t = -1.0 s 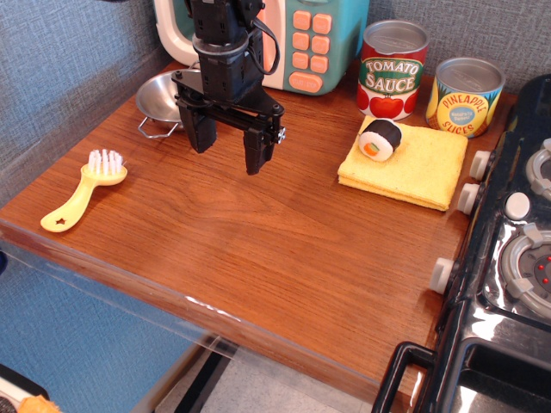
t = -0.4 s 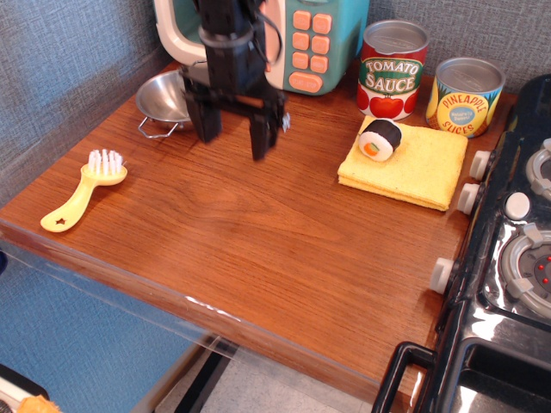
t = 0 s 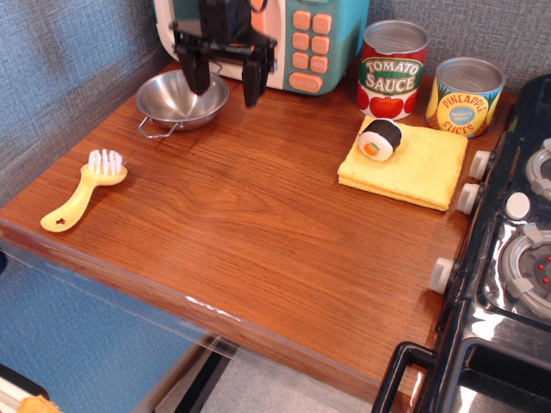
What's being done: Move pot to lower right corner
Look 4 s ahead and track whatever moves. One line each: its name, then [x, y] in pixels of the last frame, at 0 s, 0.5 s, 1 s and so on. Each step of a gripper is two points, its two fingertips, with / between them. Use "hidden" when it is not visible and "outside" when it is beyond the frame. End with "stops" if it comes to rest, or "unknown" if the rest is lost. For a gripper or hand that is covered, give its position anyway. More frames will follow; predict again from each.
silver two-handled pot: [182, 100] [185, 101] [183, 101] [183, 103] [199, 117] [236, 193] [269, 244] [280, 248] [278, 246]
black robot gripper: [199, 94]/[251, 106] [198, 113]/[244, 125] [201, 115]/[232, 128] [206, 115]/[225, 128] [221, 122]/[240, 137] [257, 210]/[275, 227] [288, 261]/[305, 276] [261, 236]/[308, 264] [190, 163]/[248, 183]

